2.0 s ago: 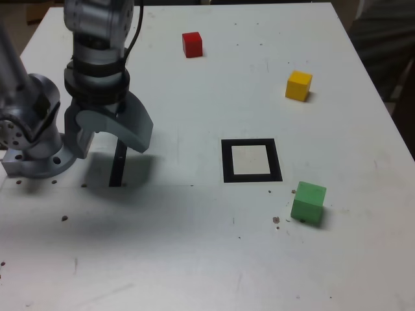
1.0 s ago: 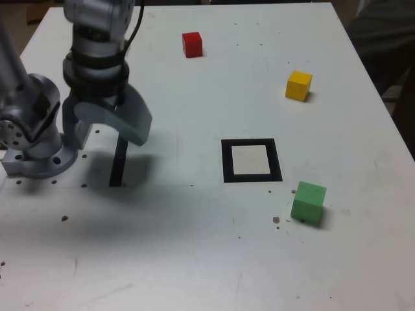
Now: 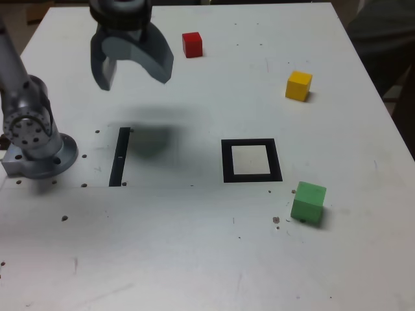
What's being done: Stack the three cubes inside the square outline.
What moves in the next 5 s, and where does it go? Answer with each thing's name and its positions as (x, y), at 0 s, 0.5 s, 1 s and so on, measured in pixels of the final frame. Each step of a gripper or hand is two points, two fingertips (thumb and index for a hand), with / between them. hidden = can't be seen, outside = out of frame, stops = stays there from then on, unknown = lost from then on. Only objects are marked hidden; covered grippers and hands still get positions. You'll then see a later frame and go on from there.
red cube: (192, 45) (192, 45) (192, 45) (192, 45) (192, 45) (193, 45) (195, 45) (194, 45) (195, 52) (204, 66) (213, 80)
gripper: (167, 94)/(113, 82) (181, 71)/(129, 61) (192, 52)/(144, 44) (204, 40)/(160, 32) (213, 46)/(174, 38) (217, 54)/(183, 47) (204, 53)/(189, 50) (199, 53)/(187, 50) (200, 49)/(187, 46) (208, 57)/(194, 53) (218, 82)/(203, 78)

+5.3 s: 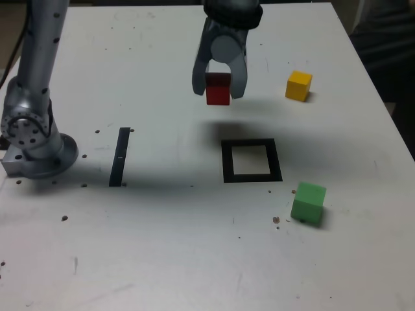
red cube: (218, 89) (228, 115) (239, 133) (250, 150) (251, 151) (253, 153) stops
human hand: outside outside outside outside outside outside outside outside (379, 11)/(363, 11) (375, 22)/(360, 24) (369, 30)/(357, 33)
gripper: (225, 98)/(208, 93) (234, 124)/(217, 119) (244, 149)/(227, 143) (269, 164)/(236, 153) (285, 167)/(233, 150) (283, 131)/(229, 116) (301, 105)/(251, 87) (317, 93)/(270, 74) (322, 98)/(281, 81) (300, 96)/(285, 89) (301, 94)/(290, 89)

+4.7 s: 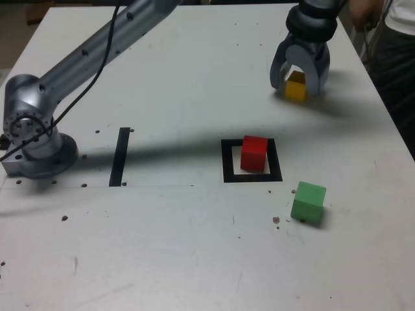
yellow cube: (298, 86) (294, 86) (279, 71) (262, 70) (252, 94) (258, 117) (258, 132) (257, 137) stops
human hand: (373, 27)/(359, 30) (366, 33)/(356, 35) (380, 45)/(368, 50) (397, 55)/(386, 58) (399, 65)/(390, 63) (399, 60)/(385, 62) (363, 56)/(355, 52) (365, 56)/(359, 54) stops
gripper: (299, 93)/(288, 88) (301, 95)/(290, 89) (287, 81)/(276, 76) (267, 78)/(253, 72) (259, 104)/(243, 99) (265, 126)/(249, 122) (265, 142)/(250, 137) (299, 155)/(241, 137) (298, 139)/(239, 124) (310, 123)/(248, 106) (340, 147)/(271, 128)

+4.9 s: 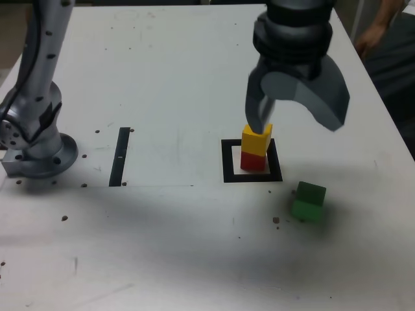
green cube: (309, 203) (309, 203) (309, 203) (309, 203) (305, 201) (293, 172) (280, 136) (267, 107) (255, 106) (252, 110) (256, 116)
gripper: (335, 143)/(268, 124) (353, 174)/(285, 152) (349, 213)/(288, 188) (315, 217)/(286, 204) (303, 209)/(290, 203) (302, 205)/(289, 199) (294, 142)/(280, 137) (269, 116)/(255, 112) (256, 115)/(243, 111) (258, 119)/(245, 115) (301, 135)/(242, 114)

